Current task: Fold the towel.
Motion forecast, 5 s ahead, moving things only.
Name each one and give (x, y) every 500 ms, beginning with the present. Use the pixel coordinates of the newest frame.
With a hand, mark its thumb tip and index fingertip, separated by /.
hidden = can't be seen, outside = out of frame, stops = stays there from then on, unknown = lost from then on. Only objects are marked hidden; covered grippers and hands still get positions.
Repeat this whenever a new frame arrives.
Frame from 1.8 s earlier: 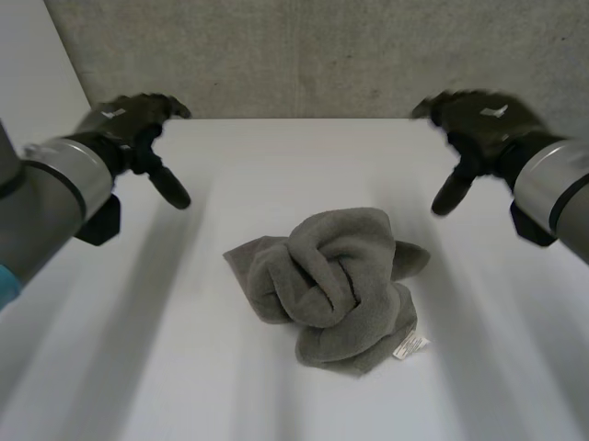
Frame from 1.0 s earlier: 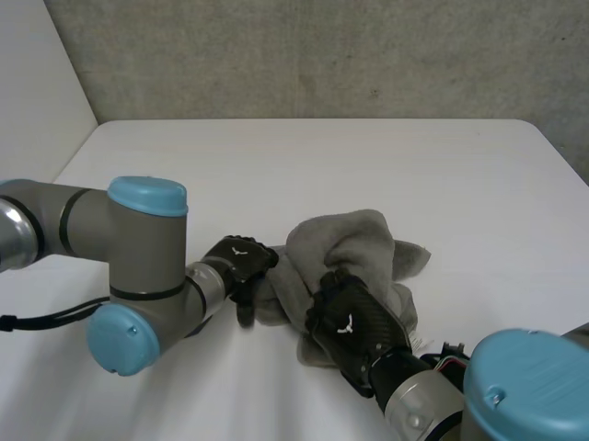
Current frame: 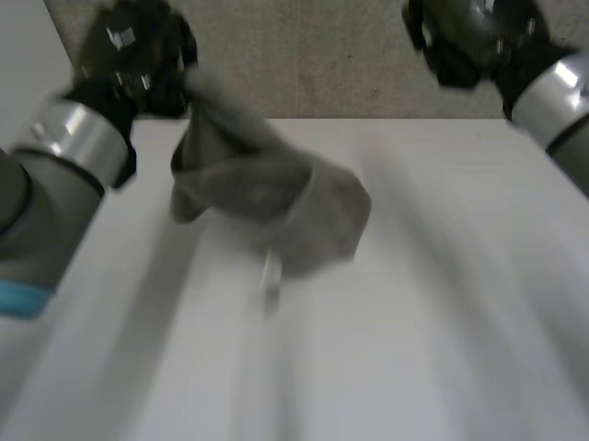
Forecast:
grey towel: (270, 191) (265, 263) (260, 259) (255, 255) (262, 228) (277, 200) (280, 221) (283, 243) (283, 255) (281, 252) (286, 242)
left hand: (178, 106)/(190, 66) (191, 257)/(200, 187) (177, 244)/(188, 190) (163, 231)/(176, 192) (159, 209)/(172, 178) (164, 199)/(175, 166) (160, 227)/(174, 195) (157, 255)/(172, 224) (153, 273)/(169, 243) (153, 273)/(166, 236) (170, 273)/(177, 209)
right hand: (445, 78)/(415, 41) (418, 260)/(383, 196) (384, 242)/(355, 190) (350, 224)/(326, 185) (327, 179)/(300, 144) (319, 151)/(285, 113) (310, 213)/(285, 174) (301, 274)/(285, 234) (320, 303)/(310, 265) (372, 277)/(362, 241) (387, 227)/(372, 197)

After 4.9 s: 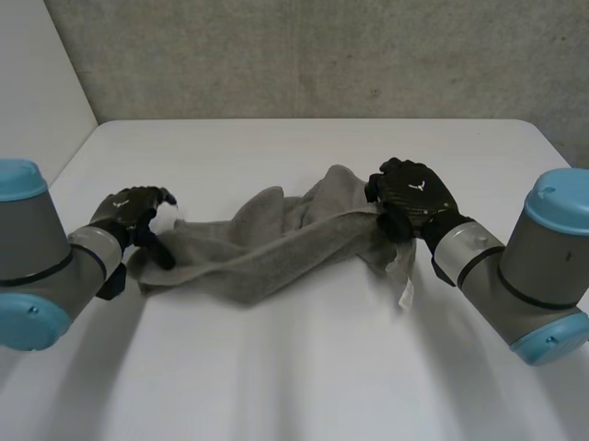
grey towel: (285, 241) (288, 245) (289, 248) (286, 248) (290, 242) (293, 239) (290, 243) (290, 255) (285, 259) (292, 255) (302, 190)
left hand: (169, 264)/(173, 202) (175, 311)/(193, 236) (194, 341)/(220, 258) (228, 334)/(249, 261) (208, 283)/(215, 246) (174, 263)/(177, 231) (176, 252)/(182, 216) (198, 300)/(217, 262) (240, 363)/(264, 303) (232, 339)/(247, 291) (204, 202)/(213, 172)
right hand: (387, 228)/(371, 197) (389, 225)/(375, 198) (391, 225)/(379, 202) (393, 228)/(381, 206) (398, 229)/(386, 206) (401, 234)/(390, 210) (401, 215)/(385, 194) (405, 218)/(388, 200) (403, 225)/(386, 208) (401, 258)/(382, 240) (425, 171)/(406, 158)

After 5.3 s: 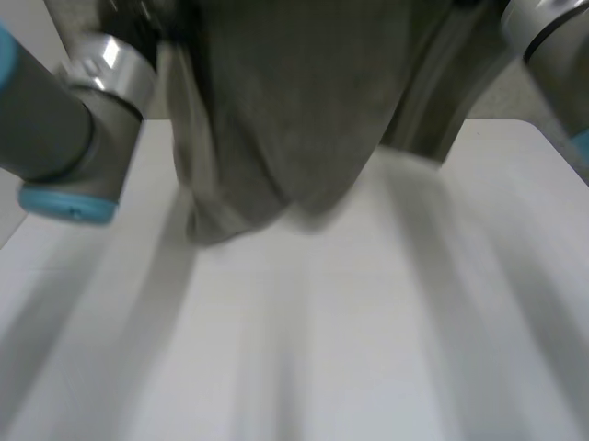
grey towel: (308, 96) (304, 202) (314, 211) (323, 216) (340, 215) (338, 215) (347, 215) (354, 220) (354, 240) (355, 250) (353, 232)
left hand: (184, 39)/(190, 14) (219, 232)/(230, 198) (197, 266)/(209, 222) (182, 274)/(187, 228) (153, 233)/(160, 193) (124, 151)/(134, 121) (147, 193)/(159, 163) (162, 225)/(175, 198) (168, 216)/(179, 197) (193, 217)/(205, 197) (188, 196)/(199, 175)
right hand: (462, 5)/(446, 0) (433, 223)/(414, 194) (467, 226)/(449, 199) (495, 224)/(480, 200) (512, 211)/(496, 186) (514, 166)/(495, 140) (516, 195)/(497, 170) (528, 218)/(508, 193) (535, 211)/(516, 189) (501, 218)/(483, 197) (502, 201)/(483, 177)

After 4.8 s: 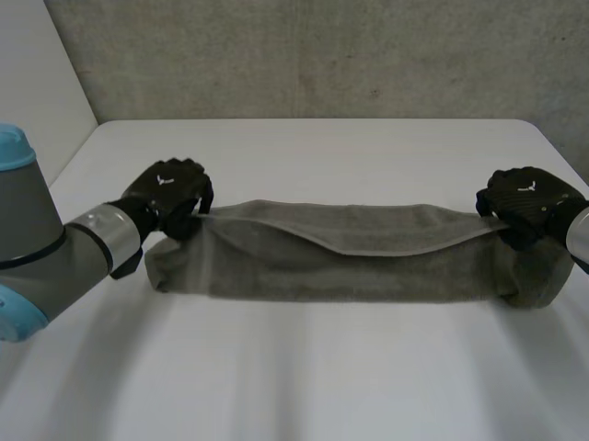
grey towel: (357, 253) (346, 188) (341, 187) (338, 215) (347, 238) (347, 239) (343, 239) (343, 239) (344, 238) (353, 239) (367, 240)
left hand: (193, 229)/(204, 209) (178, 128)/(188, 103) (172, 146)/(181, 119) (170, 219)/(179, 193) (166, 214)/(175, 194) (186, 202)/(194, 182) (203, 211)/(217, 167) (210, 231)/(224, 167) (215, 254)/(224, 178) (215, 263)/(223, 183) (213, 264)/(221, 184)
right hand: (503, 235)/(484, 211) (498, 129)/(481, 104) (497, 144)/(479, 119) (498, 217)/(476, 190) (499, 222)/(477, 199) (488, 205)/(470, 184) (479, 214)/(458, 180) (484, 248)/(458, 197) (492, 289)/(464, 221) (488, 269)/(459, 206) (477, 220)/(450, 172)

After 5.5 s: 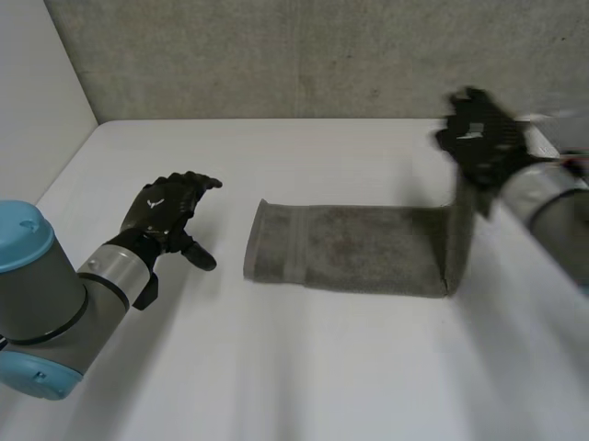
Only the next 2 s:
grey towel: (379, 242) (344, 245) (338, 245) (336, 245) (326, 242)
left hand: (211, 266)/(219, 185) (215, 263)/(224, 181) (274, 256)/(289, 171) (291, 272)/(300, 194) (244, 257)/(238, 187)
right hand: (467, 175)/(442, 141) (311, 222)/(294, 197) (407, 278)/(383, 211) (423, 292)/(400, 250) (418, 297)/(395, 264)

